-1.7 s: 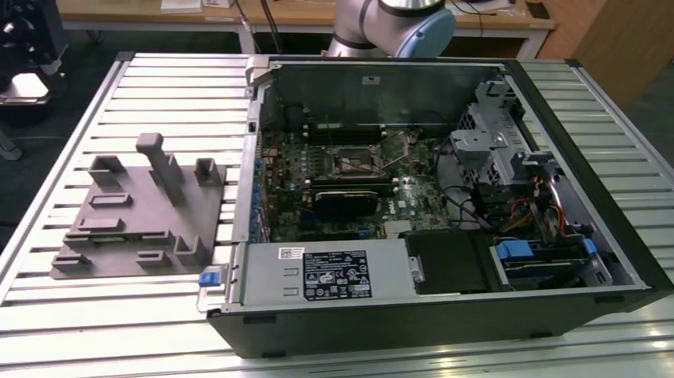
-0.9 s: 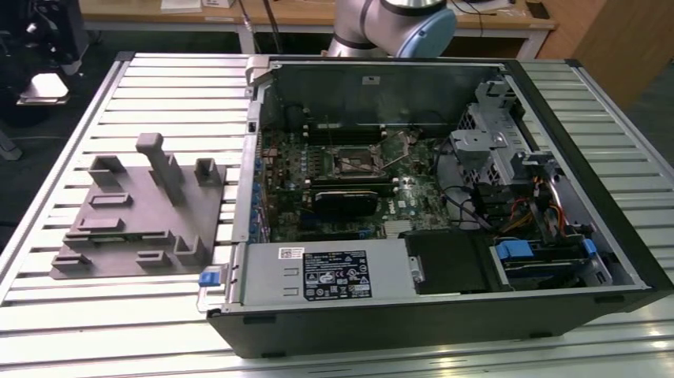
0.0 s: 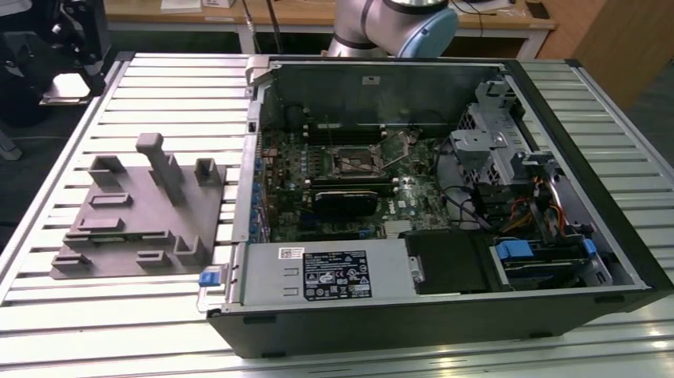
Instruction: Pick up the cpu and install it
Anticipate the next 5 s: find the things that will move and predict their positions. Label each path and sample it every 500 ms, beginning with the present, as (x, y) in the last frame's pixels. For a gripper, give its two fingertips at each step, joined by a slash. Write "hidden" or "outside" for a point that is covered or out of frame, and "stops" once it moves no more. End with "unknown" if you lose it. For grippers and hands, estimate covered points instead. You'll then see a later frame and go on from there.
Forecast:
silver square CPU: (68, 87) (81, 87) (93, 87) (105, 87) (118, 87) (130, 87) (141, 87) (152, 87) (163, 87) (175, 87) (187, 87)
gripper: (105, 102)/(62, 103) (117, 102)/(74, 103) (128, 102)/(86, 103) (139, 101)/(97, 103) (151, 101)/(109, 103) (162, 101)/(120, 102) (172, 101)/(131, 102) (183, 101)/(142, 102) (194, 101)/(153, 102) (206, 101)/(165, 102) (217, 101)/(177, 102)

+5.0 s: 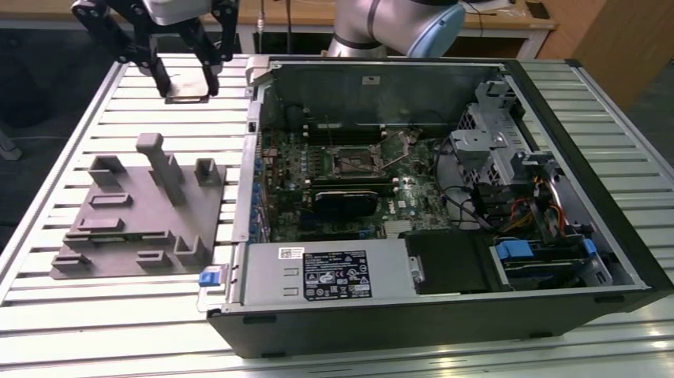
silver square CPU: (187, 87) (204, 87) (220, 87) (236, 87) (255, 87) (274, 87) (291, 88) (304, 91) (315, 93) (327, 96) (337, 100)
gripper: (217, 101)/(177, 102) (230, 101)/(189, 102) (244, 101)/(205, 102) (262, 101)/(223, 102) (280, 101)/(241, 102) (298, 101)/(259, 102) (315, 101)/(276, 102) (329, 102)/(291, 103) (338, 104)/(301, 105) (347, 108)/(310, 109) (356, 112)/(320, 113)

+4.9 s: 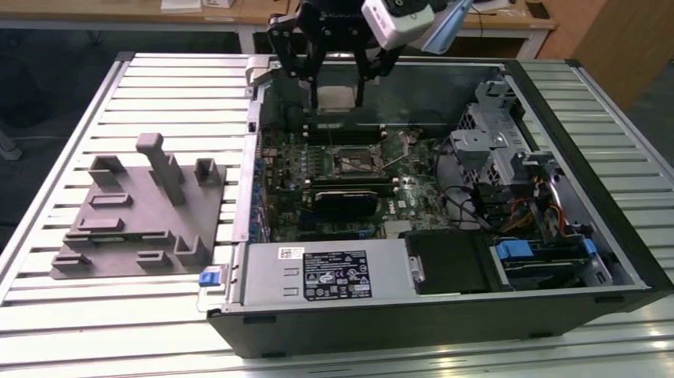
silver square CPU: (336, 99) (342, 104) (346, 108) (347, 111) (348, 114) (349, 117) (351, 120) (353, 122) (355, 124) stops
gripper: (355, 111)/(318, 112) (361, 116)/(325, 117) (363, 120)/(328, 121) (362, 122)/(328, 123) (362, 124)/(329, 125) (363, 126)/(330, 127) (366, 129)/(334, 130) (368, 131)/(337, 132) (370, 133)/(340, 134) stops

